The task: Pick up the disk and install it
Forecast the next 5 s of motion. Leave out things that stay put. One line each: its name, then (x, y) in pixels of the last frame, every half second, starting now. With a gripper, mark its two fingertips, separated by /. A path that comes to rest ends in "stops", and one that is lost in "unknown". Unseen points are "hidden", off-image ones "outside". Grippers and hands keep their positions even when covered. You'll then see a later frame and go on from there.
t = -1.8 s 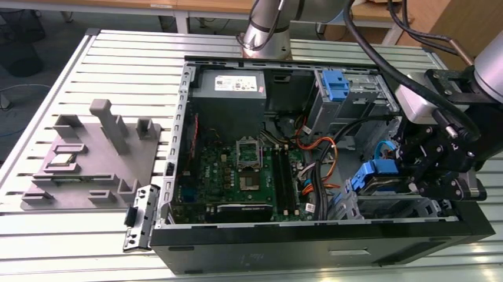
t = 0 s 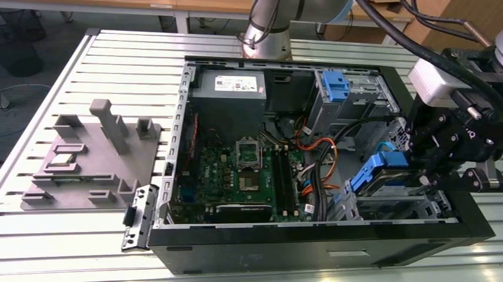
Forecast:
hard disk in blue caddy: (380, 174) (380, 178) (379, 183) (378, 188) stops
gripper: (402, 166)/(410, 182) (402, 163)/(411, 185) (400, 162)/(409, 183) (397, 159)/(405, 180) (397, 159)/(405, 180) (397, 159)/(405, 180) (395, 156)/(403, 177) stops

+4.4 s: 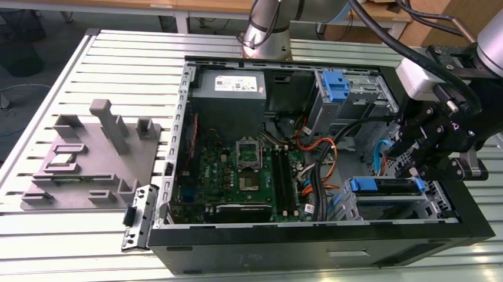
gripper: (393, 154)/(401, 174) (394, 153)/(402, 174) (395, 151)/(404, 172) (396, 150)/(404, 171) (396, 149)/(404, 170) (394, 147)/(402, 167) (393, 146)/(401, 166) (392, 145)/(400, 165) stops

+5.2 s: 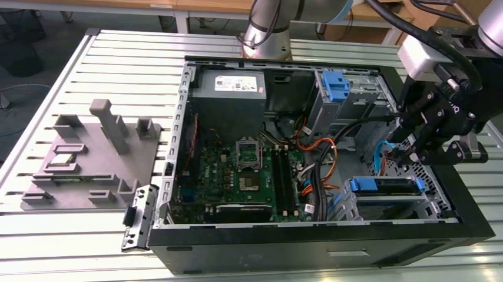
gripper: (393, 141)/(401, 161) (396, 141)/(404, 161) (396, 144)/(404, 163) (395, 145)/(403, 165) (395, 145)/(403, 165) (395, 145)/(403, 165) (396, 149)/(401, 161) (397, 153)/(399, 157) (397, 153)/(399, 157) (397, 155)/(399, 158) (398, 158)/(399, 162)

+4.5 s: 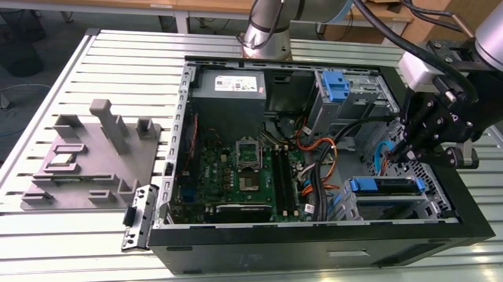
gripper: (397, 155)/(399, 158) (398, 158)/(399, 162) (399, 160)/(401, 164) (400, 164)/(402, 167) (401, 169)/(403, 172) (400, 172)/(402, 176) (398, 174)/(400, 177) (397, 174)/(399, 178) stops

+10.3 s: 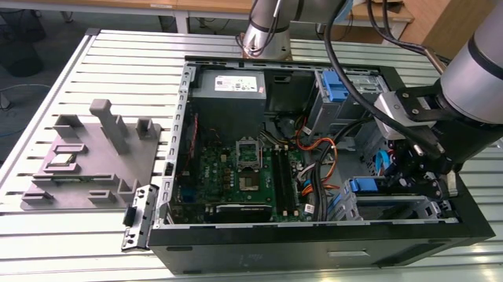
gripper: (391, 175)/(394, 184) (393, 173)/(397, 181) (397, 169)/(401, 178) (398, 168)/(402, 177) (394, 169)/(398, 177) (391, 169)/(395, 177) (391, 169)/(395, 178) (392, 170)/(395, 178) (397, 169)/(400, 178) stops

